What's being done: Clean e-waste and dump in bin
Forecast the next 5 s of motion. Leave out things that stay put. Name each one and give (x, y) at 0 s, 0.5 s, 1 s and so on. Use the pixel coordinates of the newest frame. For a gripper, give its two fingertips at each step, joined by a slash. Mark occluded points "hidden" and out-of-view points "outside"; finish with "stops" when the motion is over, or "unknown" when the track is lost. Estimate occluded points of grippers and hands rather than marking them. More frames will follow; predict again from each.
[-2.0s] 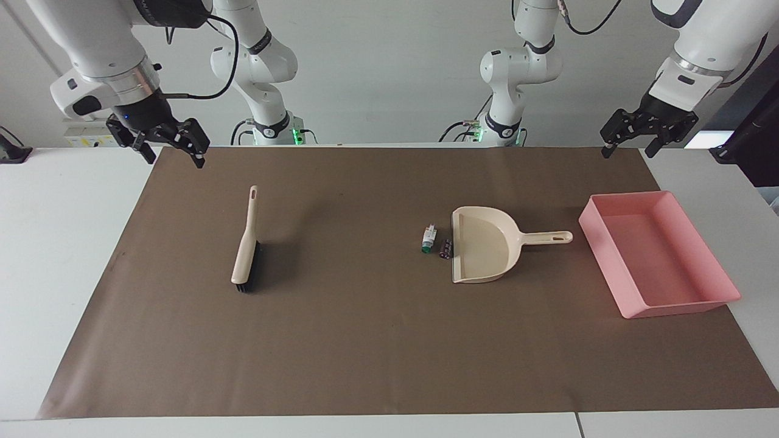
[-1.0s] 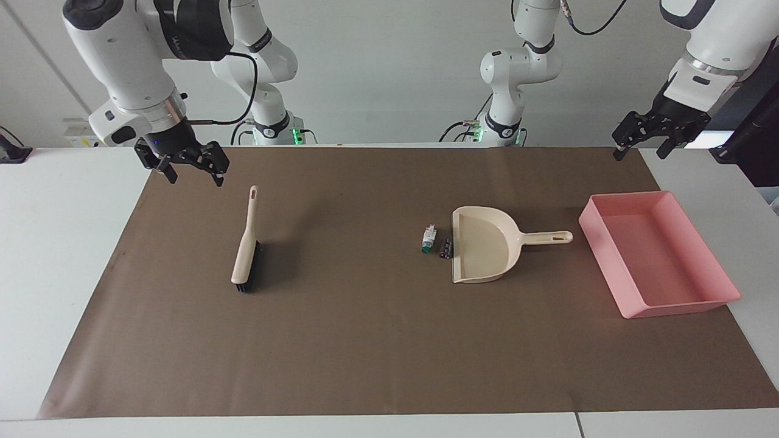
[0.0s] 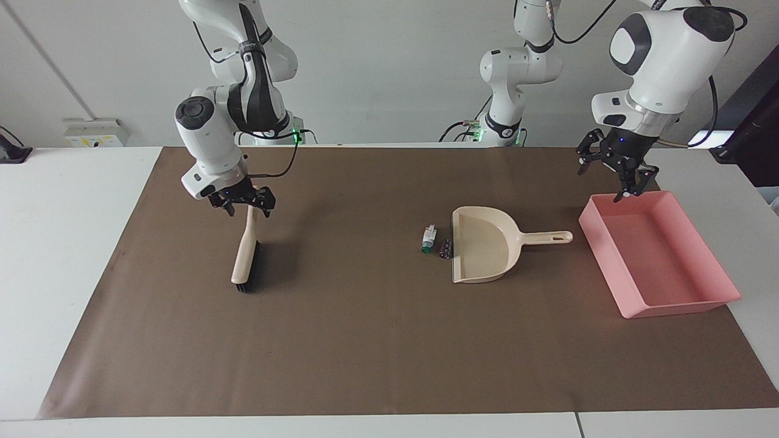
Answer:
beige hand brush: (247, 245) (247, 245) (247, 245) (247, 245) (256, 243) (290, 234) (332, 221) (365, 220) (399, 225) (433, 224) (464, 219)
white and green push-button switch: (428, 238) (428, 238) (428, 238) (428, 238) (428, 238) (428, 238) (428, 238) (428, 238) (430, 237) (449, 232) (488, 226)
dark cylindrical capacitor: (446, 248) (446, 248) (446, 248) (446, 248) (446, 248) (446, 248) (446, 248) (446, 248) (446, 248) (457, 251) (486, 257)
robot's left gripper: (586, 173)/(619, 198) (548, 189)/(570, 216) (538, 209)/(553, 234) (534, 229)/(545, 254) (533, 229)/(542, 253) (533, 239)/(536, 248) (541, 231)/(544, 241) (537, 231)/(539, 241) (533, 231)/(534, 240) stops
robot's right gripper: (234, 215)/(267, 216) (233, 218)/(265, 217) (235, 218)/(266, 217) (244, 219)/(262, 219) (253, 215)/(262, 215) (287, 204)/(296, 204) (333, 190)/(342, 190) (355, 192)/(363, 191) (392, 204)/(400, 203) (418, 200)/(426, 198) (453, 194)/(461, 192)

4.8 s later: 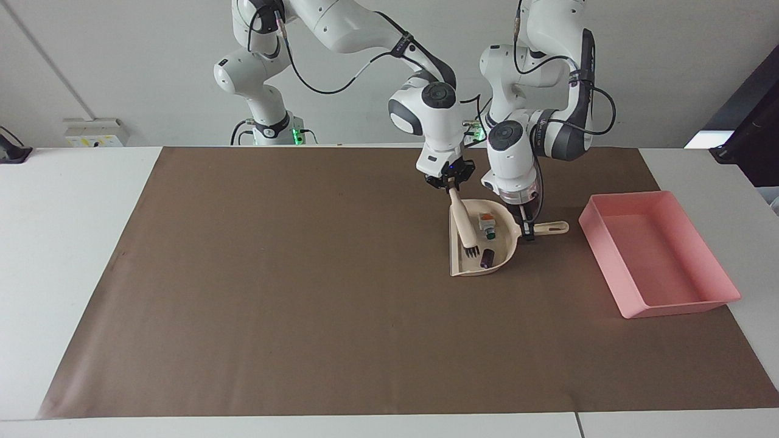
beige hand brush: (463, 218) (466, 219) (424, 185) (316, 232) (246, 246) (211, 252) stops
beige dustpan: (489, 236) (488, 237) (489, 237) (523, 226) (594, 225) (652, 228) (680, 233) (694, 235) (708, 230) (717, 217) (683, 206)
white and green push-button switch: (488, 226) (488, 226) (488, 227) (522, 215) (588, 212) (644, 214) (675, 218) (690, 218) (677, 221) (619, 245) (618, 246)
dark cylindrical capacitor: (487, 258) (486, 255) (488, 255) (534, 251) (614, 247) (678, 248) (693, 249) (632, 229) hidden hidden hidden
robot's left gripper: (530, 230)/(532, 239) (530, 232)/(531, 241) (531, 233)/(533, 242) (567, 223)/(570, 232) (641, 212)/(648, 221) (706, 207)/(717, 215) (736, 213)/(744, 223) (756, 210)/(764, 220) (775, 198)/outside outside (761, 171)/(768, 182)
robot's right gripper: (449, 192)/(457, 190) (453, 193)/(461, 191) (417, 157)/(426, 155) (315, 196)/(325, 196) (232, 216)/(242, 216) (214, 220)/(224, 220) (210, 221)/(219, 221) (211, 223)/(224, 222) (199, 222)/(232, 221) (166, 219)/(209, 217) (127, 163)/(172, 170)

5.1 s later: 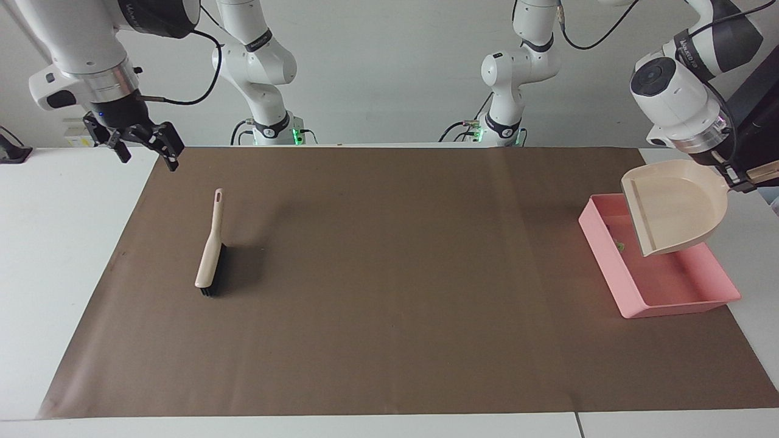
beige dustpan: (679, 204) (577, 214) (514, 227) (496, 234) (491, 235) stops
robot's left gripper: (749, 176)/(755, 186) (628, 206)/(630, 216) (560, 219)/(562, 229) (538, 228)/(540, 237) (532, 230)/(533, 239) (534, 221)/(537, 238) (551, 198)/(577, 217) (565, 202)/(603, 209) (605, 191)/(646, 192) (610, 174)/(649, 173) (606, 165)/(644, 164)
robot's right gripper: (127, 160)/(172, 168) (138, 163)/(181, 171) (140, 161)/(183, 170) (154, 155)/(197, 161) (155, 149)/(199, 155) (154, 152)/(199, 154) stops

